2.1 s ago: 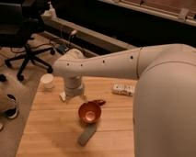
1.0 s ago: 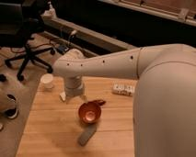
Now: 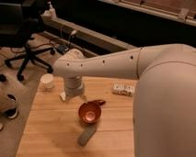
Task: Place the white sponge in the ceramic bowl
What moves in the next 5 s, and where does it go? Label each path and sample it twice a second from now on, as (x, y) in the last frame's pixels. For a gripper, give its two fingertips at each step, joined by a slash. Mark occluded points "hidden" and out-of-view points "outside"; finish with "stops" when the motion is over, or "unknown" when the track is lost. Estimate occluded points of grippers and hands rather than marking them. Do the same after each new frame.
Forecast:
robot's right gripper: (69, 103)/(88, 101) (69, 103)/(88, 101) (69, 102)/(88, 100) (72, 95)/(87, 87) (73, 85)/(83, 74) (68, 83)/(76, 70) (69, 82)/(77, 70) (69, 82)/(76, 69) (67, 81)/(66, 66) (72, 84)/(65, 71) (75, 83)/(67, 71)

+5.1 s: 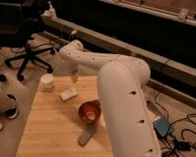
white sponge: (69, 94) (69, 94) (69, 94) (69, 94) (69, 94) (69, 94) (69, 94) (68, 94) (69, 93) (72, 91) (81, 91)
robot's right gripper: (75, 84)/(68, 72) (76, 93)/(70, 81) (74, 98)/(67, 85) (73, 98)/(66, 86) (73, 98)/(66, 86) (73, 100)/(66, 88) (72, 99)/(66, 88) (71, 99)/(66, 88) (72, 97)/(68, 88) (74, 92)/(69, 82) (83, 96)/(79, 84)

